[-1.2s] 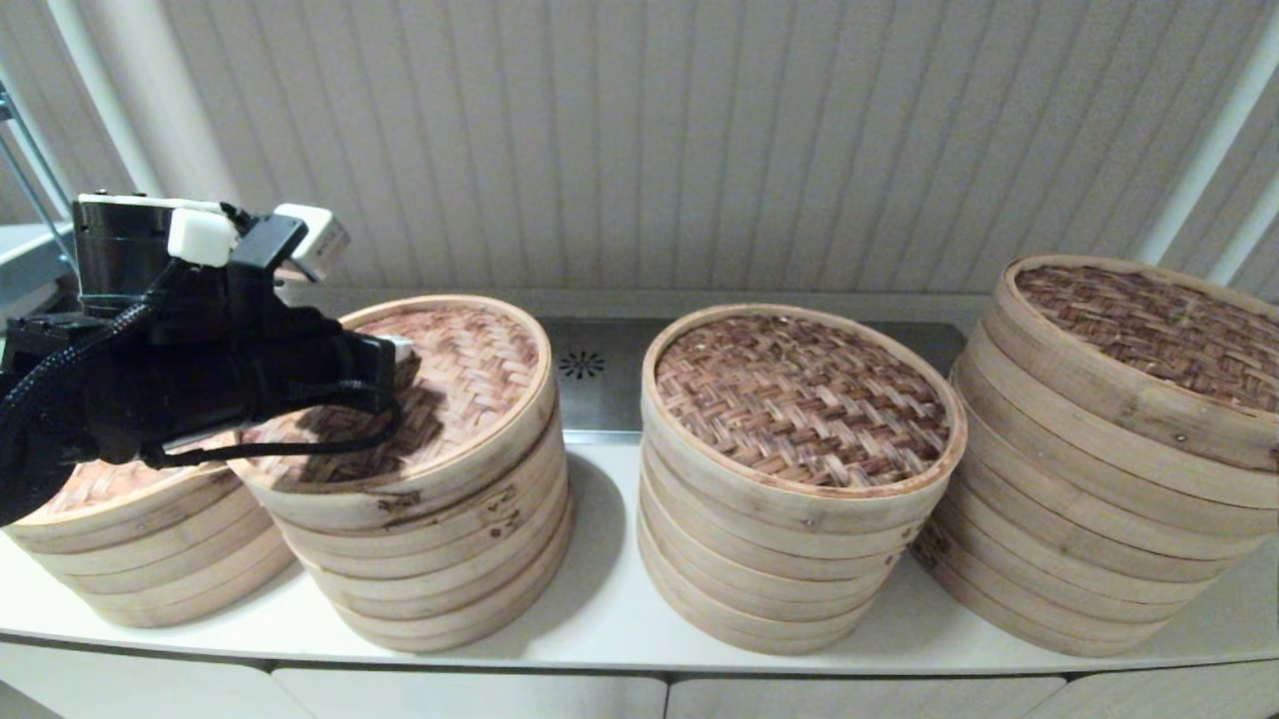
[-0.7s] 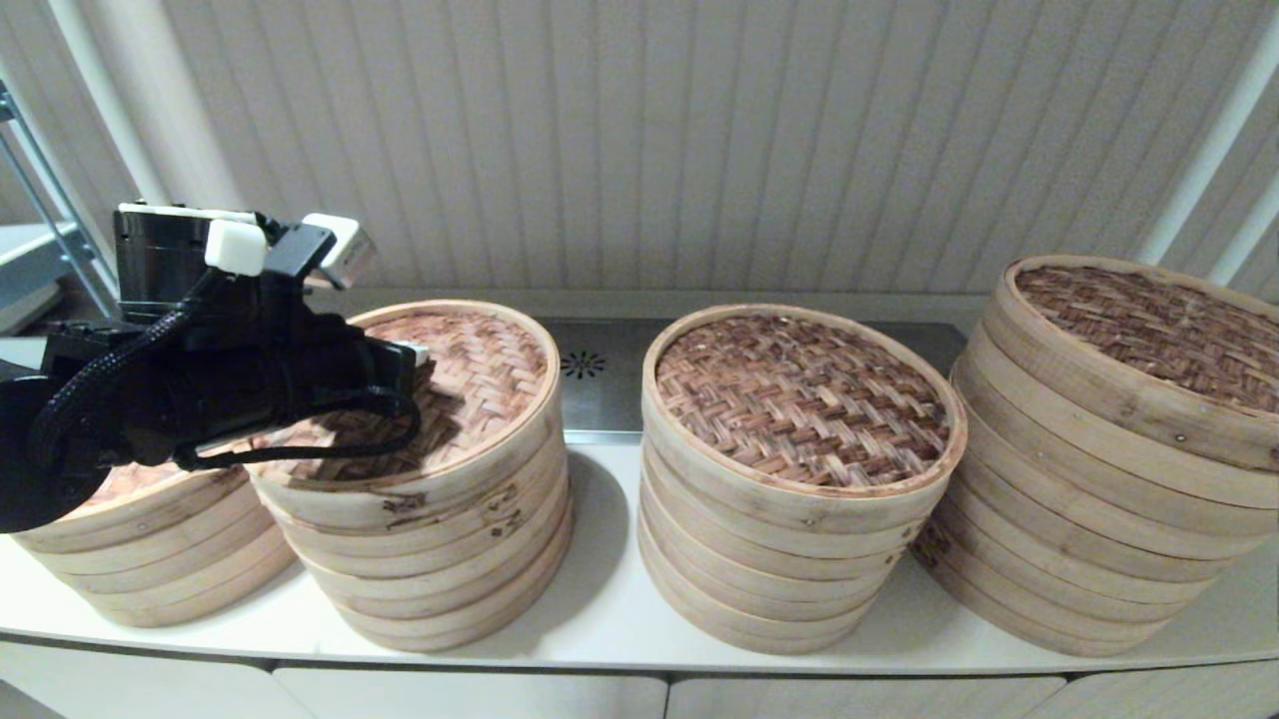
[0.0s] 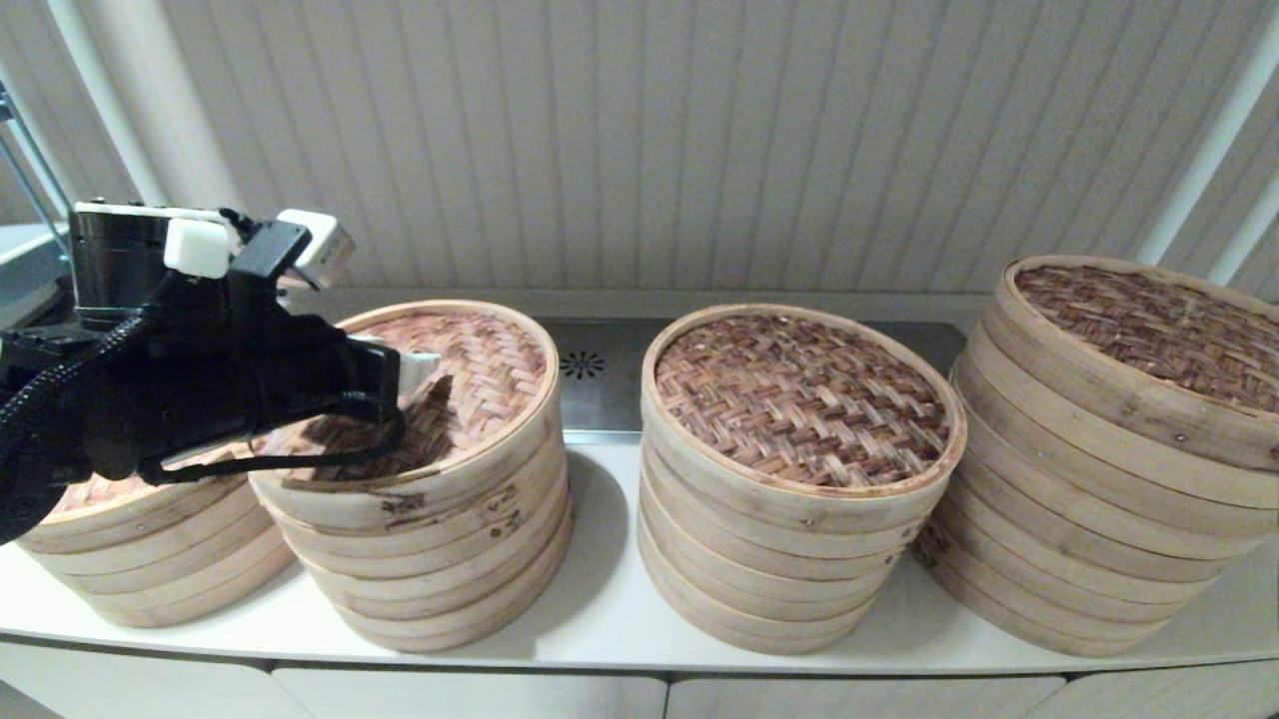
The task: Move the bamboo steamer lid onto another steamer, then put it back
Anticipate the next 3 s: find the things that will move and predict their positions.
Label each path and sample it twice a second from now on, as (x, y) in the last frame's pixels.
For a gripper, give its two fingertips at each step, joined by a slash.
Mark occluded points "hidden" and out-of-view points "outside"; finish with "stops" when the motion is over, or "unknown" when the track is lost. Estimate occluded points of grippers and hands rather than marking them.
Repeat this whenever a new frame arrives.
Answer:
robot's left gripper: (380, 344)/(434, 358) (190, 275)/(282, 288) (27, 473)/(30, 473) (56, 636)/(59, 636) (60, 712)/(63, 712) outside outside

